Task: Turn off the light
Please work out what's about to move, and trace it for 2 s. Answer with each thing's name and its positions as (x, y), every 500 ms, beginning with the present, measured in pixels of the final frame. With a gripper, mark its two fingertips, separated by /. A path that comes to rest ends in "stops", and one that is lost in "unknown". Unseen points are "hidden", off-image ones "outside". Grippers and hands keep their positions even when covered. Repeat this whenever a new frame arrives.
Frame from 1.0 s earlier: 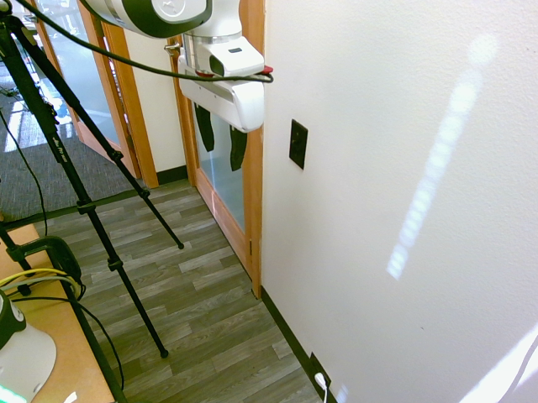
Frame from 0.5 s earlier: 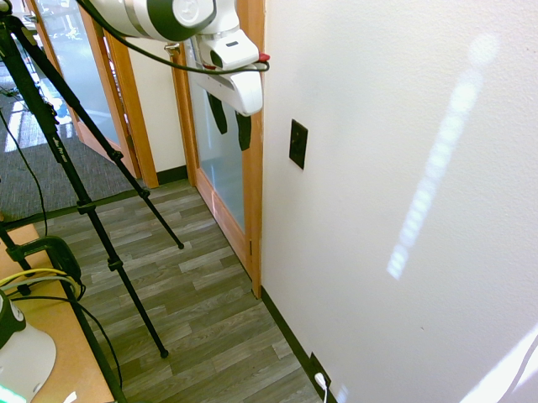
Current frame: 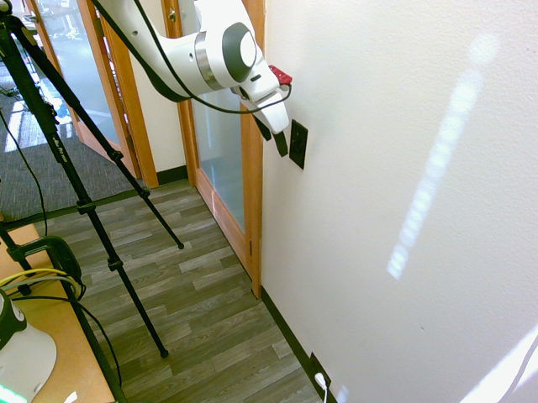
gripper: (284, 152)/(270, 138) (297, 148)/(284, 136) (300, 144)/(293, 137) (295, 140)/(295, 140) (293, 152)/(293, 152)

